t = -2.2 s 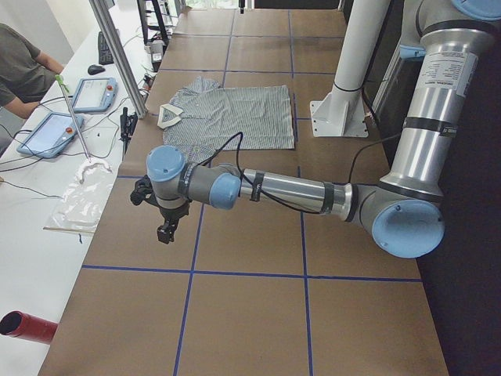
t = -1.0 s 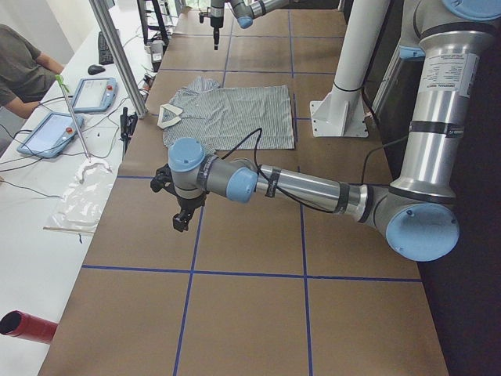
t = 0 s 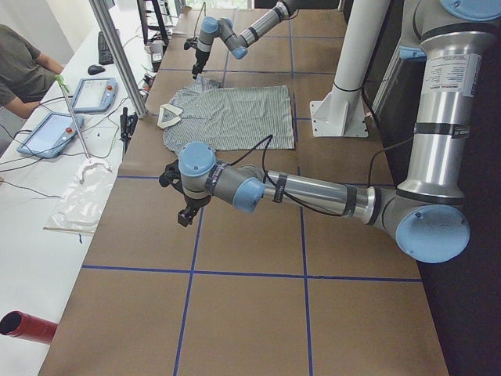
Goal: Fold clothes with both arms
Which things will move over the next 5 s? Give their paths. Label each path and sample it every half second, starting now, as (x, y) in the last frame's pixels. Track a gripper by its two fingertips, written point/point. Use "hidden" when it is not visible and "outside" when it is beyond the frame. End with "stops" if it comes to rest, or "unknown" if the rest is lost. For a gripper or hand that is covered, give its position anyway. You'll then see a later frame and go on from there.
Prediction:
robot's left gripper: (189, 222)/(207, 201) (188, 218)/(206, 198) (188, 214)/(206, 195) (190, 207)/(208, 188) (191, 205)/(209, 185) (191, 203)/(210, 184) (193, 203)/(212, 184) (195, 203)/(213, 183) stops
robot's right gripper: (196, 80)/(201, 75) (196, 80)/(200, 76) (199, 79)/(199, 79) (199, 85)/(199, 85) (196, 80)/(199, 78) (198, 79)/(202, 75) (199, 79)/(202, 76) (200, 81)/(202, 78) (199, 80)/(199, 79) (200, 94)/(200, 94) (192, 100)/(194, 99)

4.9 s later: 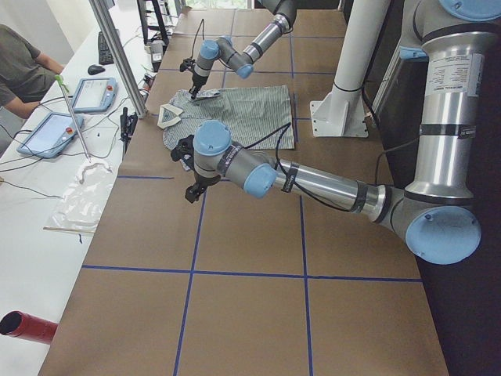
robot's left gripper: (196, 198)/(215, 179) (193, 202)/(210, 181) (188, 191)/(194, 171) (185, 181)/(185, 166) (183, 175)/(183, 163) (185, 175)/(185, 165) (186, 173)/(187, 167) (184, 158)/(184, 158) (187, 138)/(187, 138) (184, 135)/(184, 135) (184, 132)/(184, 132)
robot's right gripper: (194, 100)/(194, 100) (188, 97)/(194, 91) (204, 80)/(211, 74) (215, 70)/(221, 66) stops

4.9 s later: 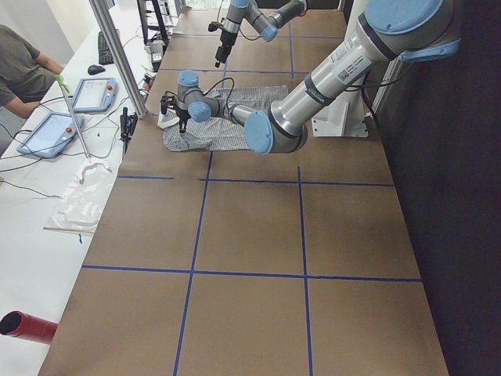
robot's left gripper: (183, 133)/(183, 132) (185, 131)/(186, 126) (199, 119)/(200, 108) (220, 124)/(222, 109) (223, 125)/(225, 109) (223, 124)/(225, 108) (223, 124)/(225, 108) (226, 122)/(227, 104) (256, 132)/(253, 115) (286, 143)/(281, 130) (289, 151)/(285, 139)
robot's right gripper: (218, 69)/(224, 65) (218, 68)/(224, 65) (230, 74)/(237, 71) (266, 89)/(273, 85) (276, 91)/(283, 85) (280, 91)/(286, 86) (284, 90)/(288, 87) (287, 87)/(287, 87) stops

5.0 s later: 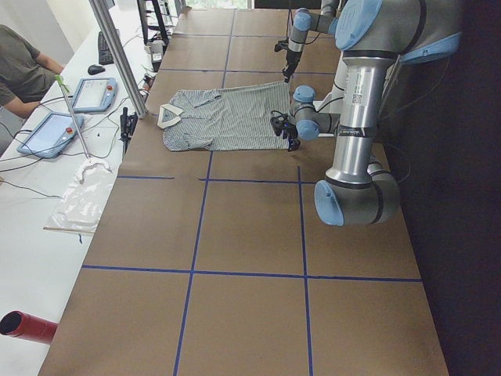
striped polo shirt: (229, 117) (229, 117) (229, 117) (232, 117) (234, 116) (234, 116) (229, 117) (224, 117) (220, 117) stops
robot's left gripper: (289, 151)/(285, 139) (290, 152)/(286, 143) (290, 151)/(288, 145) (292, 151)/(290, 144) (292, 147)/(292, 147) (305, 136)/(305, 135) (301, 124)/(301, 124) (247, 122)/(247, 122) (204, 129)/(204, 129) (189, 140)/(189, 140) (187, 139)/(187, 135)
robot's right gripper: (287, 83)/(287, 83) (287, 83)/(287, 83) (287, 83)/(288, 82) (287, 82)/(288, 82) (288, 82)/(288, 82) (303, 76)/(303, 76) (292, 69)/(292, 69) (252, 72)/(252, 72) (212, 72)/(213, 72) (201, 81)/(201, 80) (201, 82)/(204, 80)

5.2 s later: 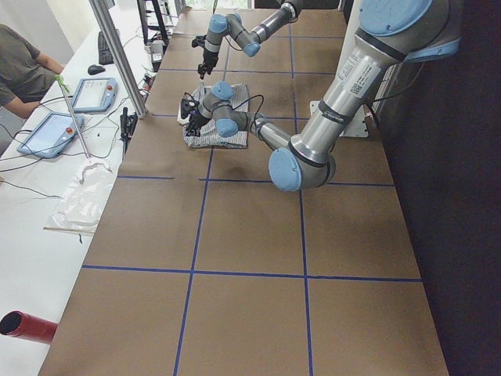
striped polo shirt: (216, 117) (216, 117) (216, 117) (216, 117) (216, 116) (216, 116) (235, 110) (259, 102) (272, 101) stops
robot's left gripper: (188, 136)/(188, 132) (191, 134)/(191, 129) (192, 134)/(192, 129) (192, 136)/(192, 131) (193, 138)/(192, 133) (193, 138)/(193, 133) (194, 133)/(194, 128) (214, 121)/(214, 116) (239, 119)/(239, 110) (262, 133)/(260, 123) (271, 136)/(269, 126)
robot's right gripper: (204, 80)/(209, 77) (231, 83)/(239, 79) (245, 90)/(254, 86) (243, 88)/(249, 85) (245, 87)/(246, 86) (247, 85)/(247, 85) (273, 77)/(273, 77) (316, 79)/(316, 79) (313, 78)/(317, 74) (287, 67)/(297, 64) (280, 66)/(290, 63)

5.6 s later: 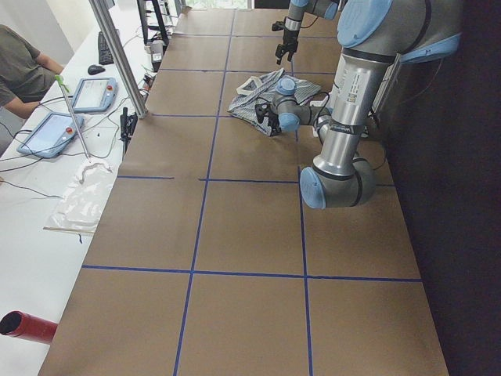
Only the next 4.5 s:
striped polo shirt: (275, 100) (275, 100) (275, 100) (273, 101) (266, 105) (251, 112) (236, 120) stops
robot's left gripper: (272, 135)/(270, 126) (272, 137)/(269, 128) (271, 137)/(269, 130) (268, 133)/(268, 133) (246, 130)/(246, 130) (205, 129)/(205, 129) (178, 140)/(179, 139) (178, 149)/(179, 143) (189, 149)/(190, 143) (190, 149)/(191, 143)
robot's right gripper: (279, 66)/(289, 63) (279, 67)/(289, 63) (279, 68)/(289, 64) (279, 68)/(289, 64) (277, 67)/(287, 64) (272, 65)/(282, 62) (265, 68)/(276, 66) (259, 85)/(268, 81) (268, 99)/(271, 90) (273, 108)/(272, 95)

